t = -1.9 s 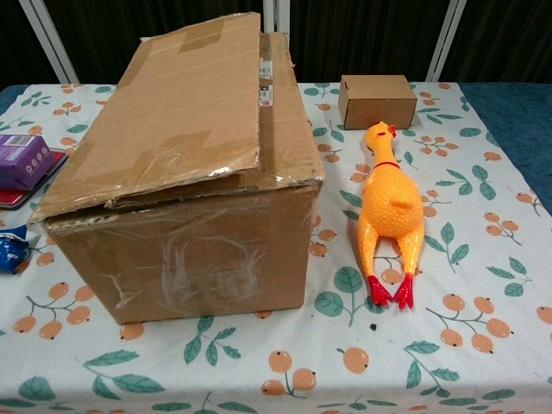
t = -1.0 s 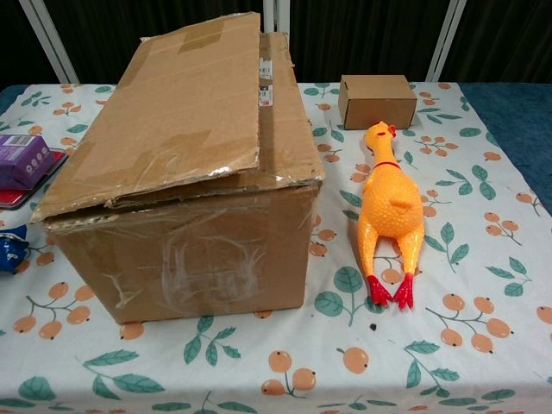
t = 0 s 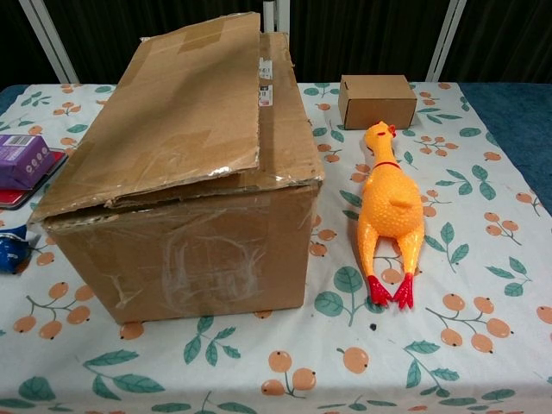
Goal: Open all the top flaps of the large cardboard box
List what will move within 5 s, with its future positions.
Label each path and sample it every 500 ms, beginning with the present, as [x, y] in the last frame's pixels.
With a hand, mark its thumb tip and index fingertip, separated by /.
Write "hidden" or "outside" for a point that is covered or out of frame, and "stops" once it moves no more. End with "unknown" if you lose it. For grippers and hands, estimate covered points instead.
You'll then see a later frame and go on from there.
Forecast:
large cardboard box: [185, 175] [185, 175] [185, 175] [178, 174] [181, 175] [183, 175] [183, 175] [183, 175] [183, 175] [183, 175] [209, 173]
left robot hand: outside [329, 28]/[339, 36] [303, 53]/[302, 21] [264, 50]/[281, 25] outside outside outside outside [86, 137]/[135, 23] [116, 157]/[166, 43] [155, 115]/[182, 20]

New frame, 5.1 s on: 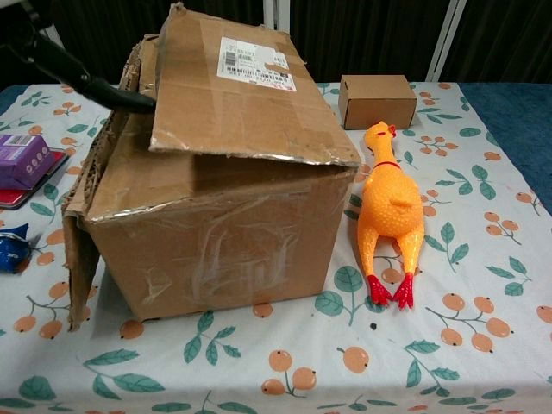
left robot hand: [162, 107]/[185, 16] [212, 21]/[237, 0] outside outside [219, 23]/[224, 0] [217, 103]/[254, 8] [218, 105]/[255, 11] [212, 84]/[246, 0] outside outside outside

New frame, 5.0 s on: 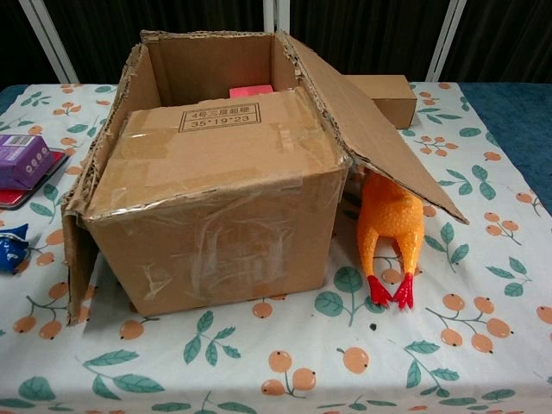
right robot hand: outside outside outside [190, 96]/[146, 45] [213, 131]/[176, 92] [198, 98]/[161, 59] outside outside outside outside outside

